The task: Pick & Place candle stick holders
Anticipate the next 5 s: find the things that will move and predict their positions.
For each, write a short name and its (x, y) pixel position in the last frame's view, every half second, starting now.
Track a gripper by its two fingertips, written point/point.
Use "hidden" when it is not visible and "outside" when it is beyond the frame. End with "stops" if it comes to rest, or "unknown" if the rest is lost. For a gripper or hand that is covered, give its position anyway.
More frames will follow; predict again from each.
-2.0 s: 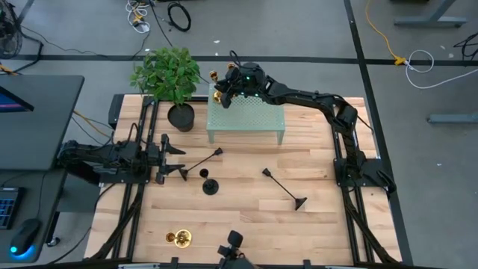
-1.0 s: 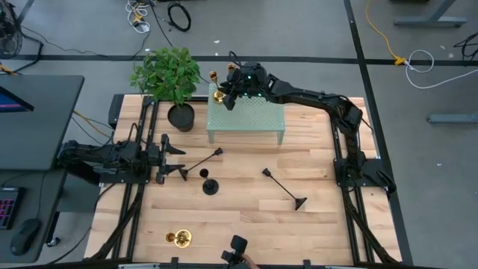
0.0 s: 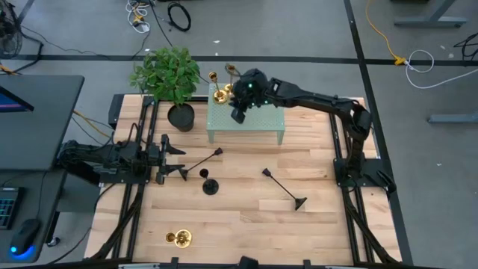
robot's right gripper: (229, 105)/(231, 101) (236, 133)/(237, 128) (245, 158)/(246, 153) (264, 177)/(266, 172) (277, 190)/(280, 187) (283, 189)/(286, 186) (283, 191)/(285, 188) (281, 191)/(284, 188) stops

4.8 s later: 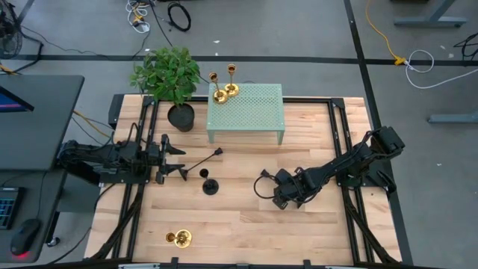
black candlestick holder: (285, 191) (282, 189) (270, 179) (255, 157) (246, 141) (239, 125) (227, 116) (218, 110) (216, 106) stops
robot's right gripper: (282, 188)/(282, 188) (277, 189)/(277, 189) (264, 180)/(264, 180) (250, 158)/(250, 158) (238, 139)/(238, 139) (233, 123)/(233, 123) (219, 115)/(219, 115) (211, 108)/(211, 108) (211, 105)/(211, 105) stops

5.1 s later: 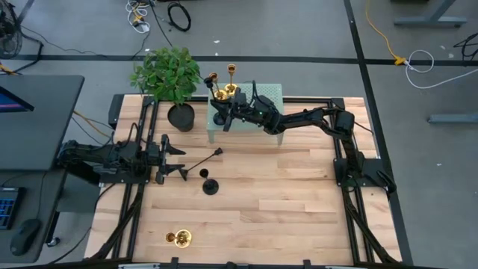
robot's left gripper: (187, 154)/(185, 165) (187, 154)/(185, 165) (187, 154)/(185, 165) (187, 154)/(185, 165) (187, 154)/(185, 165) (187, 154)/(185, 165) (187, 154)/(185, 165) (187, 155)/(185, 166) (188, 149)/(189, 158) (189, 150)/(193, 157) (191, 160)/(196, 166)
robot's right gripper: (210, 102)/(210, 102) (210, 104)/(210, 103) (209, 107)/(210, 105) (209, 106)/(210, 104) (210, 109)/(212, 102) (213, 110)/(216, 101) (215, 111)/(219, 102) (234, 118)/(237, 109) (252, 154)/(253, 143) (257, 174)/(257, 163) (259, 181)/(258, 169)

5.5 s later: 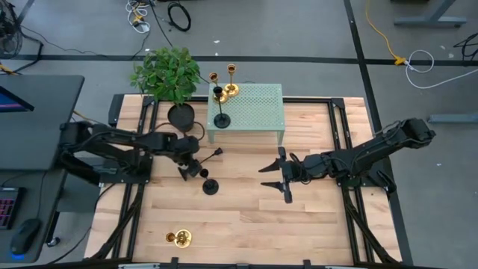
black candlestick holder: (199, 164) (198, 164) (198, 163) (198, 163) (199, 163) (197, 158) (199, 151) (206, 149) (214, 150) (223, 151) (227, 150)
robot's left gripper: (192, 162)/(198, 168) (193, 167)/(198, 172) (194, 168)/(196, 170) (195, 170)/(195, 170) (195, 170)/(195, 170) (197, 162)/(197, 162) (201, 155)/(201, 155) (209, 149)/(209, 149) (216, 150)/(216, 150) (229, 152)/(229, 152) (234, 152)/(234, 152)
robot's right gripper: (260, 184)/(259, 172) (261, 185)/(259, 173) (261, 185)/(259, 174) (259, 185)/(258, 174) (259, 180)/(259, 169) (259, 179)/(259, 168) (259, 179)/(259, 168) (257, 166)/(259, 156) (248, 155)/(250, 144) (243, 153)/(245, 144) (236, 154)/(237, 144)

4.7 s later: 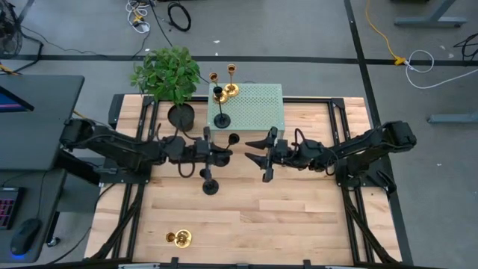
black candlestick holder: (226, 151) (227, 150) (227, 150) (227, 149) (226, 148) (226, 143) (227, 142) (232, 135) (238, 120) (241, 112) (240, 111)
robot's left gripper: (232, 152)/(232, 152) (234, 152)/(234, 152) (234, 153)/(234, 153) (234, 152)/(234, 153) (232, 152)/(232, 153) (229, 146)/(230, 152) (228, 142)/(230, 151) (222, 139)/(225, 149) stops
robot's right gripper: (244, 154)/(245, 144) (229, 153)/(230, 143) (225, 148)/(226, 141) (225, 144)/(225, 144) (225, 142)/(225, 142) (226, 136)/(226, 136) (226, 138)/(226, 138) (231, 132)/(231, 132) (238, 114)/(238, 114) (240, 107)/(240, 107) (239, 106)/(239, 106)

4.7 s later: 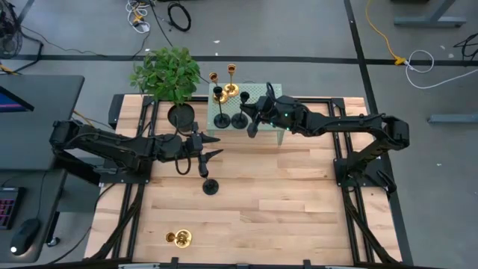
robot's left gripper: (221, 140)/(223, 150) (221, 141)/(223, 150) (221, 141)/(223, 150) (221, 141)/(223, 150) (221, 141)/(223, 150) (216, 138)/(219, 147) (213, 149)/(214, 158) (199, 161)/(200, 169) (205, 174)/(205, 183) (210, 176)/(211, 184) (211, 177)/(211, 182)
robot's right gripper: (240, 106)/(240, 106) (238, 107)/(238, 106) (237, 109)/(239, 106) (236, 112)/(240, 105) (246, 114)/(250, 106) (250, 142)/(253, 132) (252, 147)/(254, 137) (253, 152)/(255, 142) (253, 163)/(254, 153) (254, 171)/(255, 160) (254, 171)/(255, 160)

